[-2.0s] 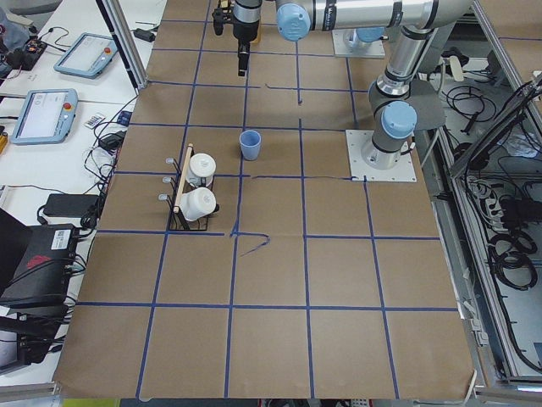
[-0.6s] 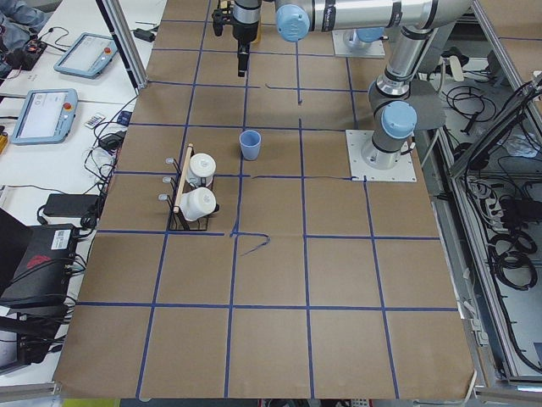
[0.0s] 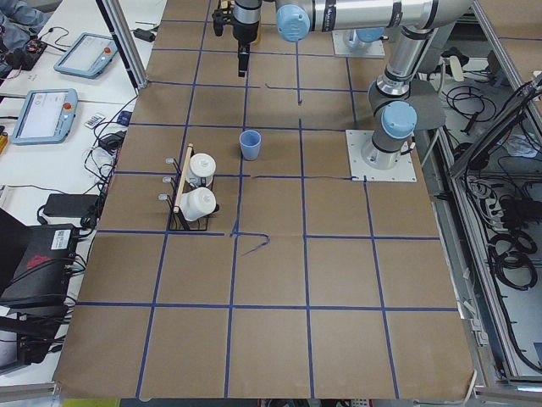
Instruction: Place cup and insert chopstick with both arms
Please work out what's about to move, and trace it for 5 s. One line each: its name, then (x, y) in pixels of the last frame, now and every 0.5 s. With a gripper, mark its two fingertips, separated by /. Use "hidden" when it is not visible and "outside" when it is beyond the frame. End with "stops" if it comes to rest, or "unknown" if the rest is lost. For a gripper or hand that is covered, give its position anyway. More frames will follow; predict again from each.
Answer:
light blue cup: (250, 145) (250, 145) (250, 145) (250, 145) (250, 146) (249, 125) (247, 96) (247, 84) (248, 80) (249, 75) (249, 75)
left gripper: (241, 76)/(242, 70) (241, 98)/(241, 91) (245, 125)/(245, 118) (250, 154)/(250, 145) (252, 156)/(252, 151) (251, 132)/(251, 129) (249, 100)/(249, 97) (250, 88)/(250, 84) (252, 84)/(252, 80) (254, 80)/(254, 75) (246, 69)/(246, 64)

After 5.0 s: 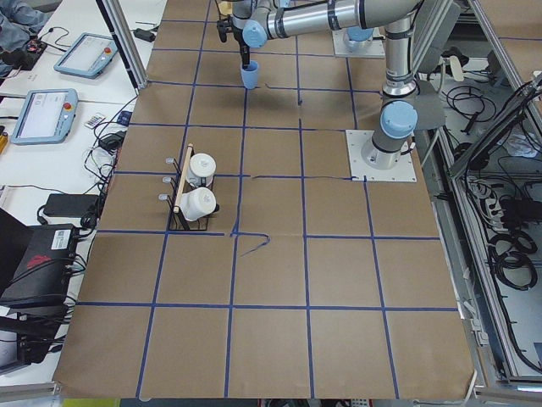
left gripper: (246, 69)/(246, 64) (236, 58)/(236, 53) (238, 56)/(239, 51) (237, 57)/(238, 51) (234, 58)/(235, 53) stops

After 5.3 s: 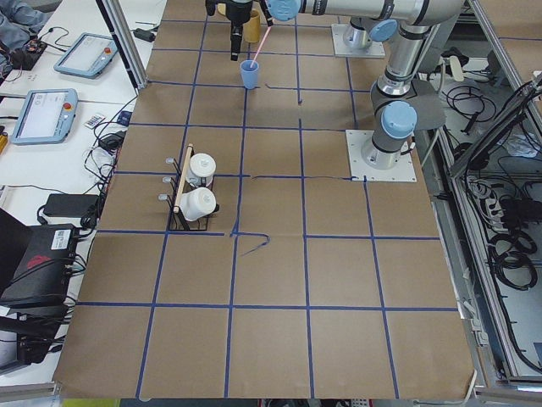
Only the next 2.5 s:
pink chopstick: (261, 46) (259, 54) (255, 62) (248, 67) stops

